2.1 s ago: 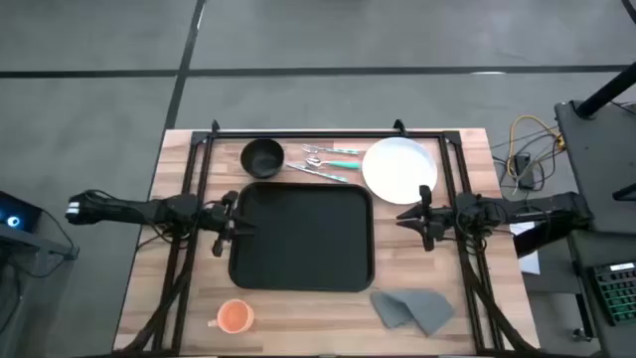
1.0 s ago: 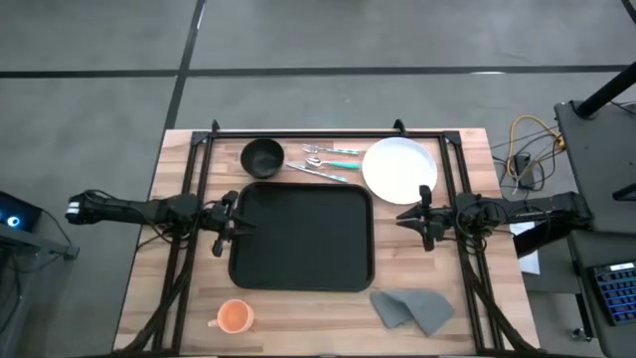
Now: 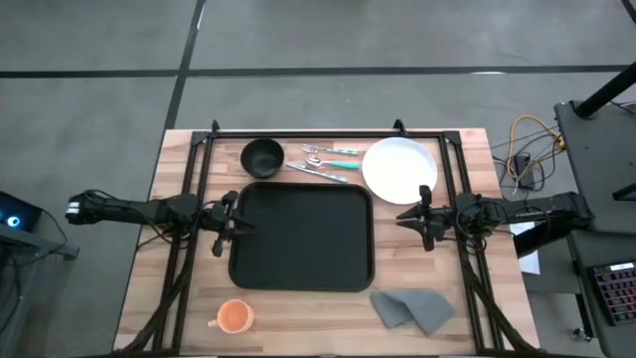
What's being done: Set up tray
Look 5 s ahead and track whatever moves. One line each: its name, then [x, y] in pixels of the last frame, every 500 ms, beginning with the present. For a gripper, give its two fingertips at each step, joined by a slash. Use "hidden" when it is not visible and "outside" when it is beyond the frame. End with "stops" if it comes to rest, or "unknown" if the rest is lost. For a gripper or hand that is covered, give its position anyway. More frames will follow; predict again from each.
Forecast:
robot's left gripper: [256, 227]/[254, 232] [256, 227]/[254, 232] [256, 227]/[254, 232] [256, 227]/[254, 232] [256, 227]/[254, 232] [256, 227]/[254, 232] [256, 227]/[254, 232] [256, 226]/[254, 231] [256, 225]/[254, 231] [246, 212]/[244, 217] [219, 227]/[214, 232]

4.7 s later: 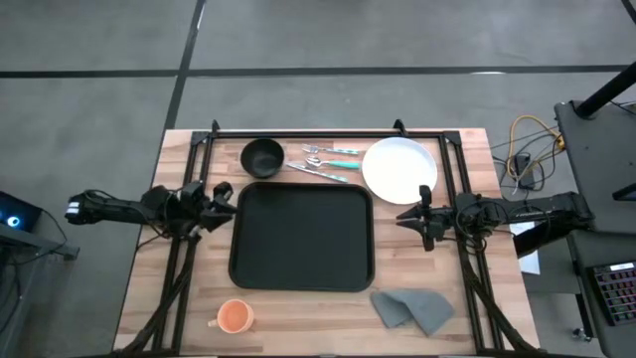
robot's left gripper: [239, 211]/[236, 215] [219, 231]/[214, 236] [235, 233]/[231, 238] [238, 242]/[232, 247] [236, 253]/[231, 259] [258, 265]/[256, 271] [250, 276]/[249, 282] [237, 280]/[237, 285] [227, 290]/[227, 295] [229, 292]/[229, 298] [229, 303]/[230, 307]

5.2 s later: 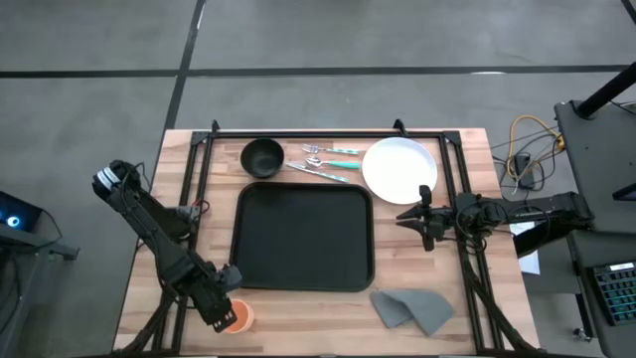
orange mug: [235, 316] [235, 316] [235, 316] [235, 316] [235, 316] [235, 316] [236, 317] [238, 314] [250, 279] [255, 255] [260, 231]
robot's left gripper: [226, 305]/[227, 310] [222, 298]/[224, 303] [227, 292]/[230, 297] [229, 292]/[231, 297] [233, 295]/[235, 301] [232, 299]/[234, 304] [234, 306]/[234, 308] [238, 301]/[238, 301] [248, 265]/[248, 265] [256, 223]/[256, 223] [256, 211]/[256, 211]

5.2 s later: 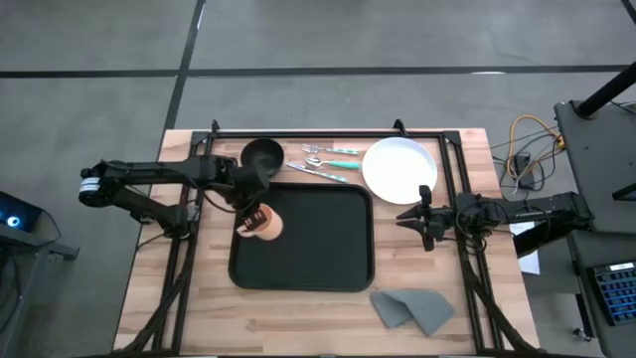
orange mug: [262, 222] [260, 218] [257, 215] [257, 209] [255, 202] [253, 196] stops
robot's left gripper: [258, 208]/[258, 208] [259, 209]/[259, 209] [250, 209]/[250, 209] [252, 197]/[252, 197] [252, 189]/[252, 190] [248, 182]/[248, 182] [249, 184]/[249, 184] [247, 183]/[248, 185] [247, 175]/[251, 182] [260, 153]/[265, 160] [253, 154]/[257, 161]

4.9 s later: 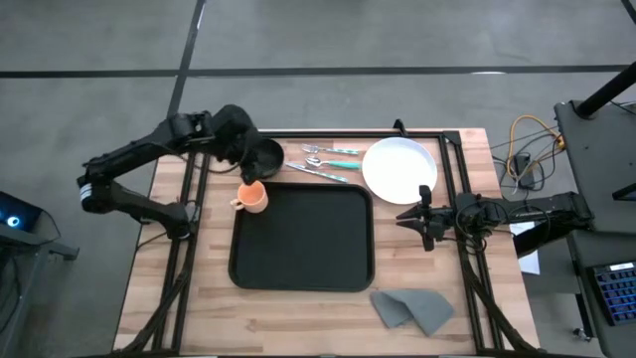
robot's left gripper: [255, 152]/[259, 159] [245, 162]/[249, 169] [247, 165]/[251, 173] [244, 171]/[246, 179] [241, 183]/[242, 192] [241, 187]/[242, 195] [245, 194]/[245, 202] [250, 200]/[250, 207] [250, 201]/[250, 208] [252, 205]/[252, 213] [254, 207]/[254, 215]

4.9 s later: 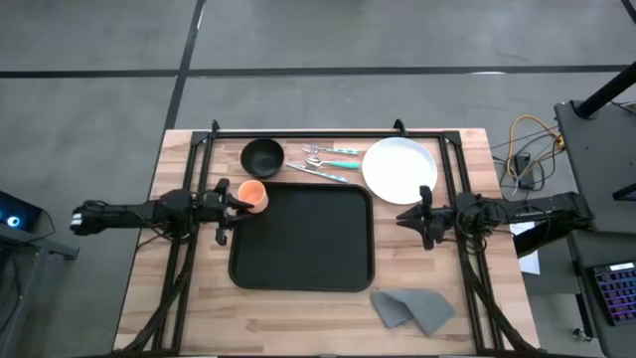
robot's right gripper: [395, 222]/[395, 219] [395, 211]/[395, 209] [411, 193]/[412, 188] [398, 188]/[399, 184] [395, 197]/[396, 193] [387, 198]/[390, 187] [390, 200]/[394, 187] stops

